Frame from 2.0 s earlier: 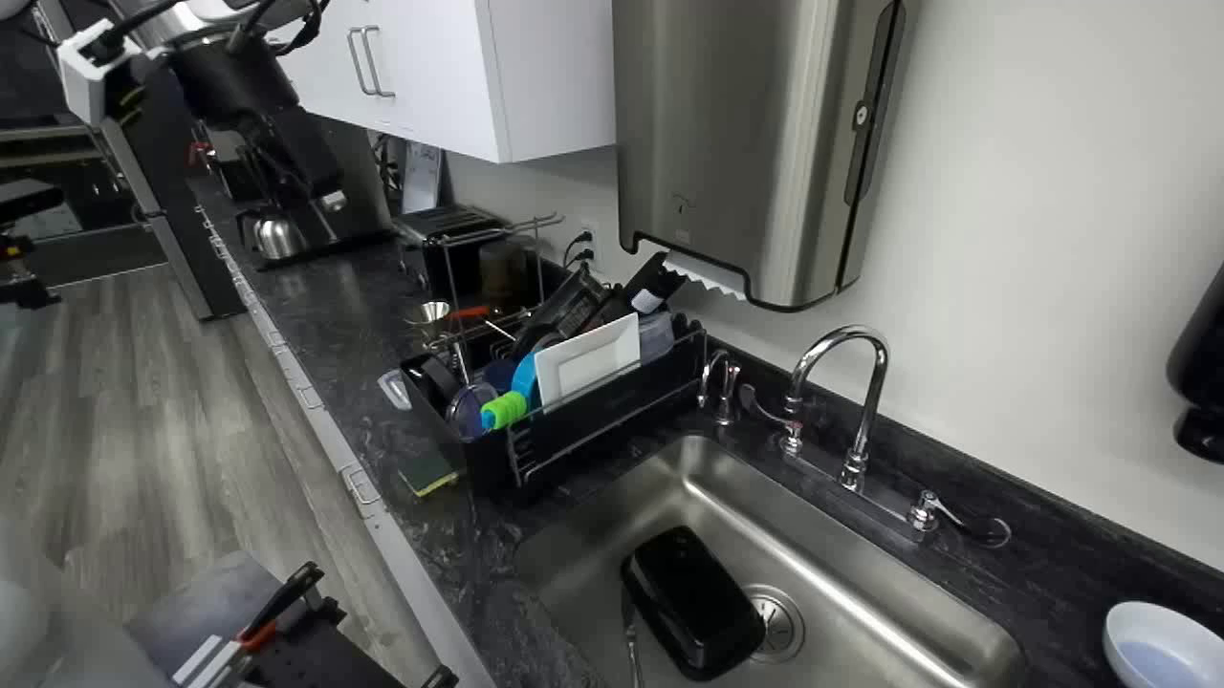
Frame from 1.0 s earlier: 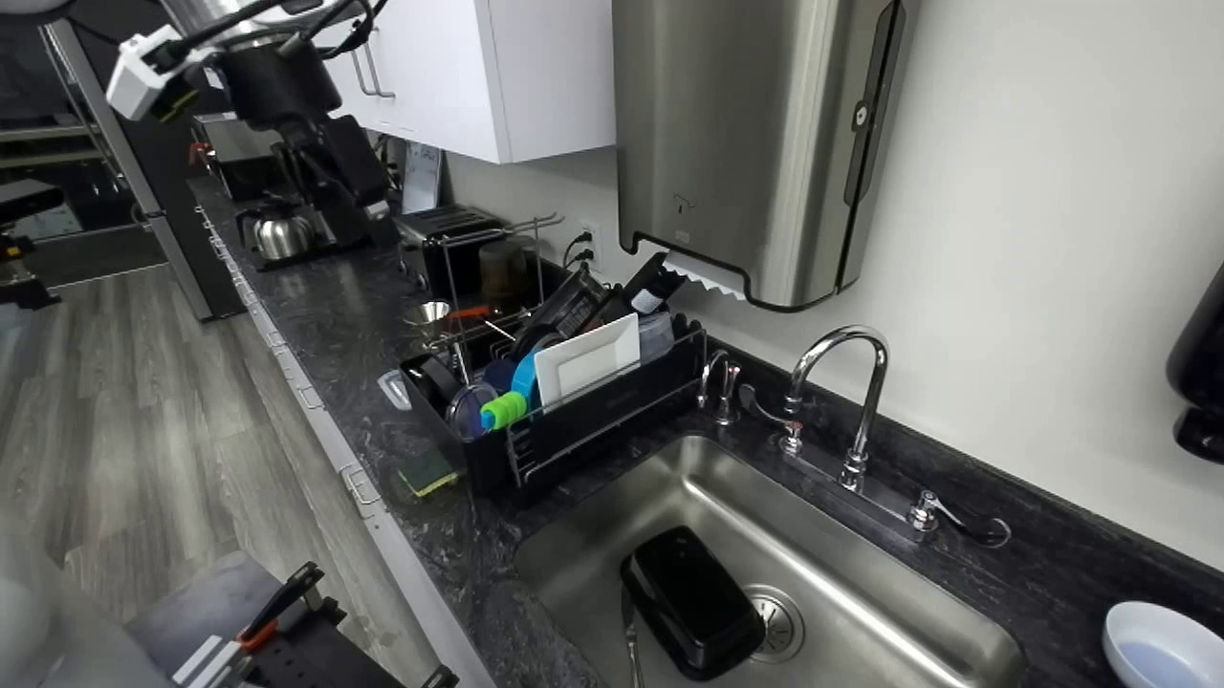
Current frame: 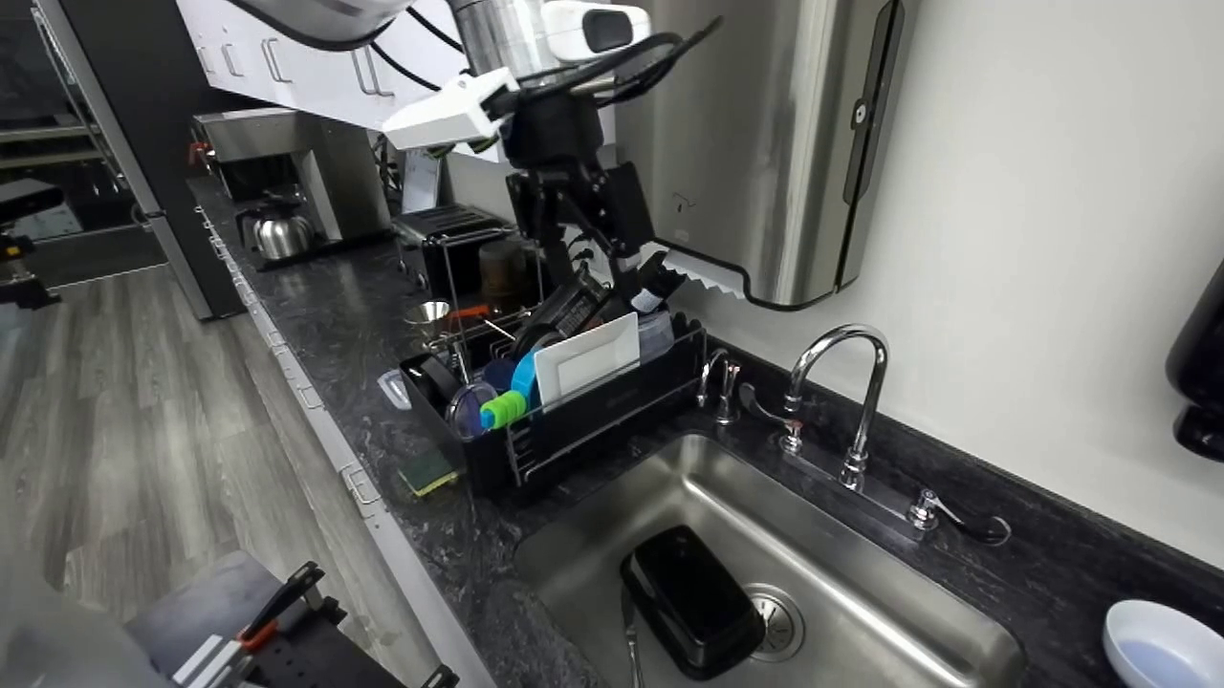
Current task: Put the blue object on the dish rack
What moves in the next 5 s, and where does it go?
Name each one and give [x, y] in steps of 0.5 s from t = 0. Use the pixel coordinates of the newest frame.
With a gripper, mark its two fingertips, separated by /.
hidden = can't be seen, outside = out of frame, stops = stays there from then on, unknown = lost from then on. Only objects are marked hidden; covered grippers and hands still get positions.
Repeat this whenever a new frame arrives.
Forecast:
black two-finger gripper: [564, 285]/[629, 300] [634, 347]/[722, 374] [647, 355]/[742, 383] [677, 403]/[780, 436] [743, 494]/[862, 533] [777, 532]/[901, 576] [784, 554]/[905, 600] [778, 567]/[890, 614] [784, 602]/[893, 638] [793, 642]/[900, 665] [800, 677]/[905, 686]

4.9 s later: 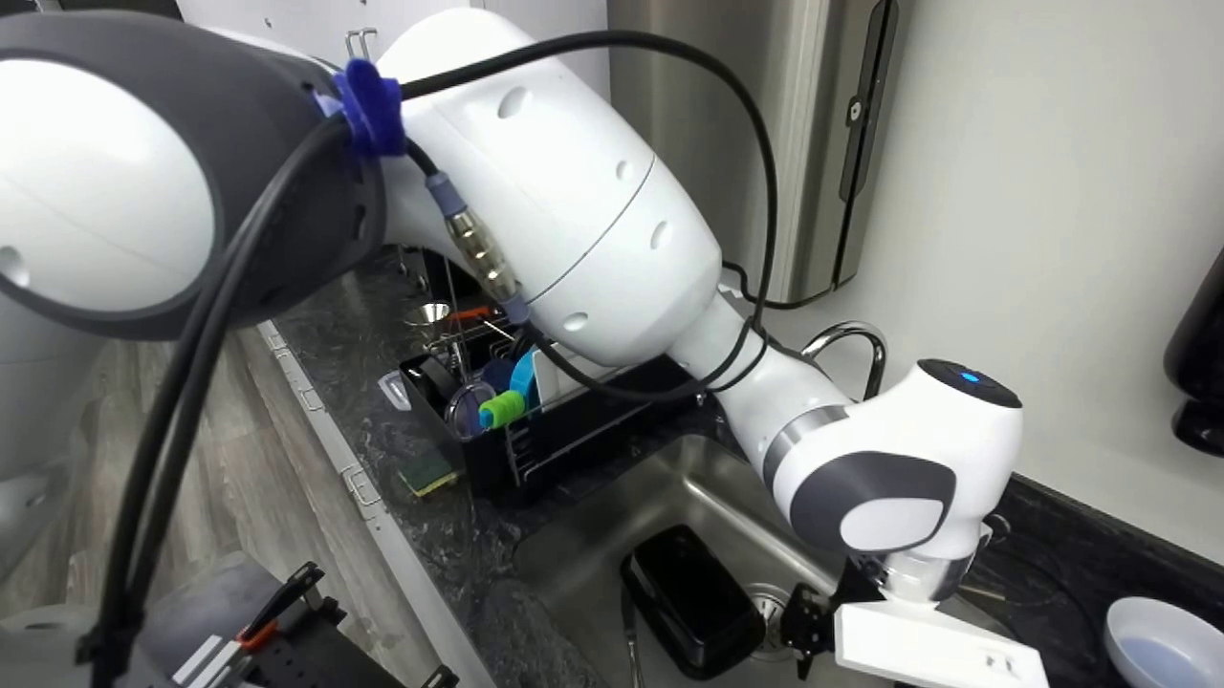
black two-finger gripper: [801, 677]/[906, 686] [793, 681]/[897, 686] [787, 686]/[886, 686] [786, 686]/[881, 686] [784, 686]/[880, 686] [768, 686]/[868, 686] [761, 680]/[865, 686] [784, 665]/[880, 686] [813, 658]/[897, 686] [831, 665]/[905, 686] [838, 678]/[906, 686]

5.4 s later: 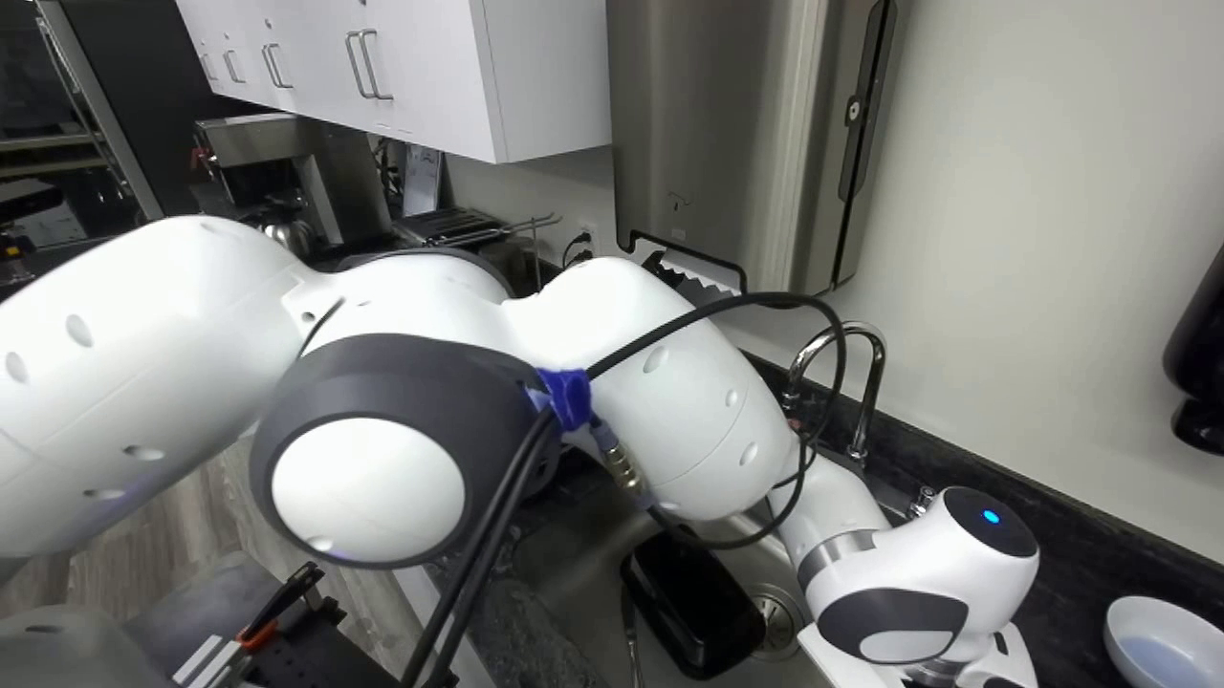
black two-finger gripper: [843, 686]/[906, 686] [837, 686]/[899, 686] [842, 686]/[887, 686] [849, 686]/[873, 686] [850, 686]/[867, 686] [840, 686]/[858, 686] [824, 686]/[843, 686] [808, 686]/[829, 686] [787, 686]/[809, 686] [769, 686]/[792, 686] [780, 686]/[803, 686]

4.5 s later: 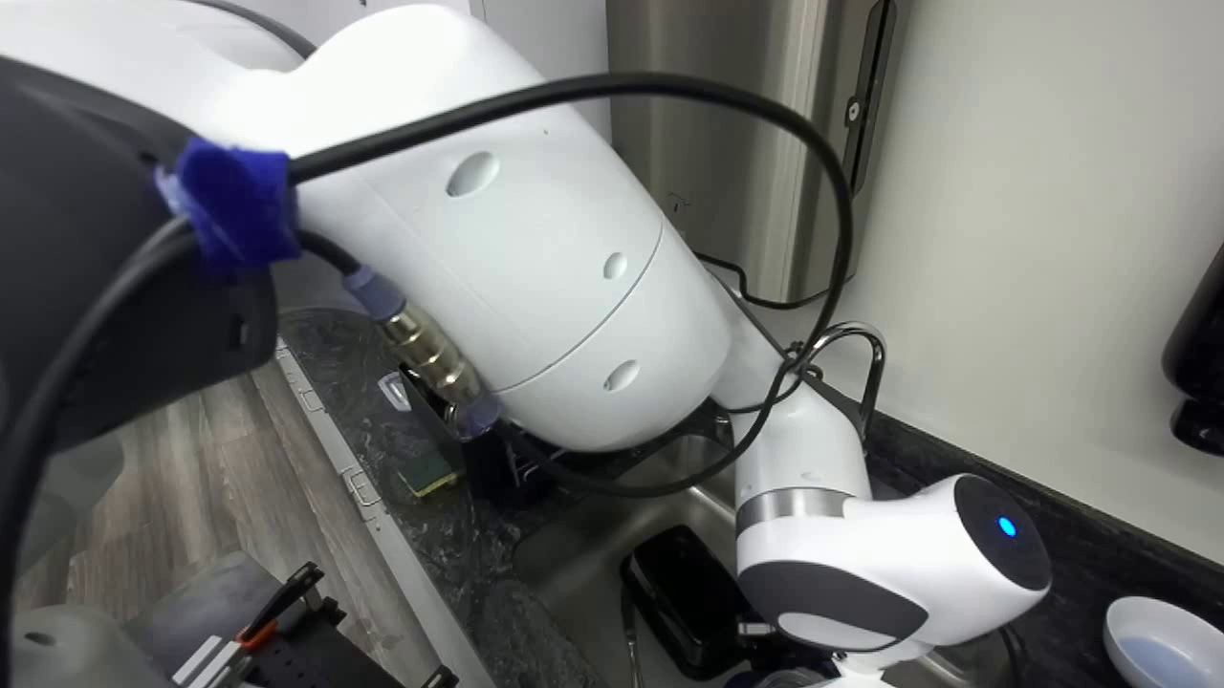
blue tumbler with clear lid: [769, 684] [777, 682] [788, 684] hidden hidden hidden hidden hidden [642, 683] [621, 680] [614, 680]
black two-finger gripper: [769, 686]/[792, 686] [778, 686]/[801, 686] [801, 686]/[826, 686] [831, 686]/[856, 686] [858, 686]/[882, 686] [852, 686]/[877, 686] [797, 686]/[820, 686] [725, 674]/[746, 682] [665, 662]/[686, 675] [644, 652]/[665, 663] [637, 654]/[658, 666]

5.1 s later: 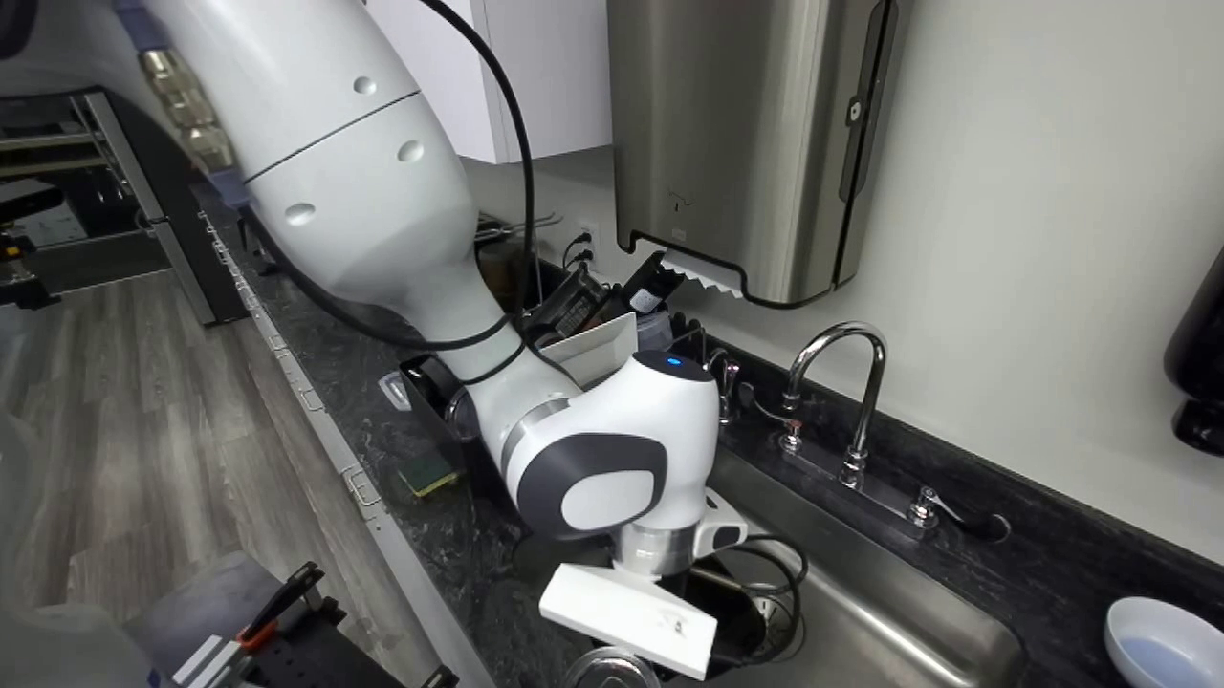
black two-finger gripper: [635, 656]/[656, 667] [635, 661]/[656, 674] [630, 668]/[651, 681] [624, 674]/[647, 686] [609, 670]/[664, 686] [591, 661]/[682, 686] [585, 654]/[687, 686] [587, 653]/[688, 686] [593, 650]/[694, 685] [599, 648]/[700, 683] [602, 644]/[702, 680]

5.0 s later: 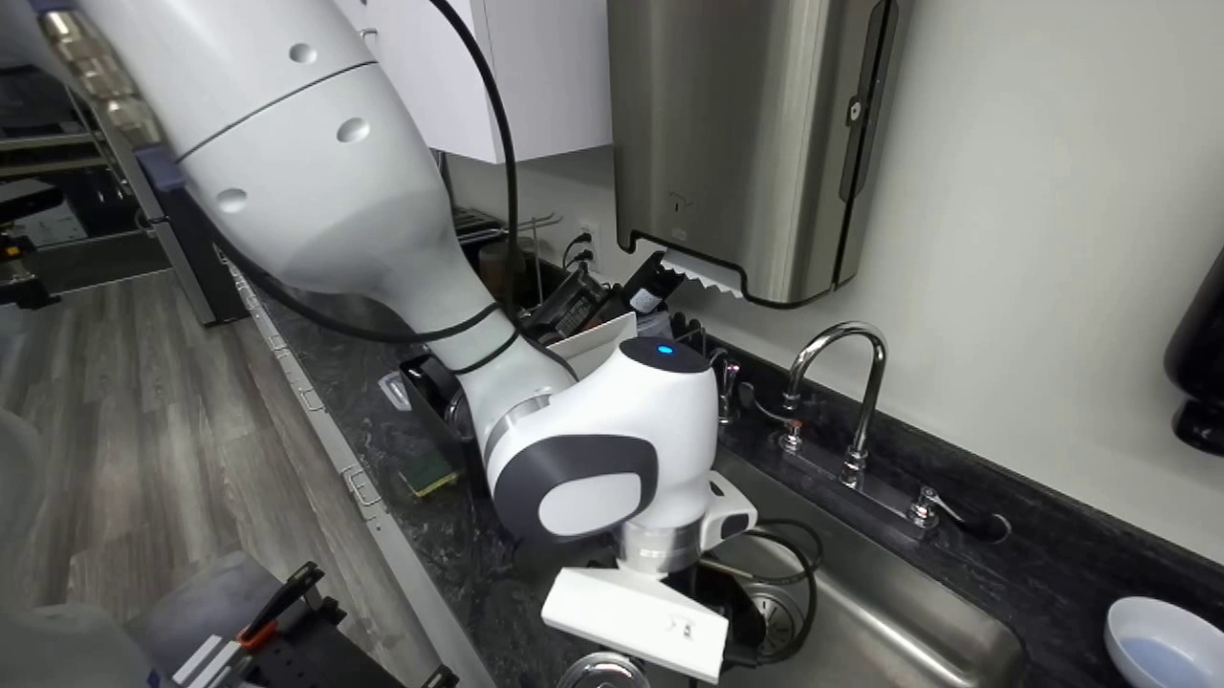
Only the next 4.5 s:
blue tumbler with clear lid: [602, 684] [602, 684] [602, 684] [609, 684] [606, 673] [600, 658] [572, 627] [532, 566] [491, 520] [469, 483]
black two-finger gripper: [602, 644]/[702, 680] [615, 647]/[681, 672] [631, 661]/[662, 676] [633, 665]/[654, 675] [627, 649]/[648, 658] [620, 630]/[642, 638] [589, 594]/[614, 600] [549, 534]/[574, 541] [508, 486]/[533, 493] [487, 449]/[511, 459]

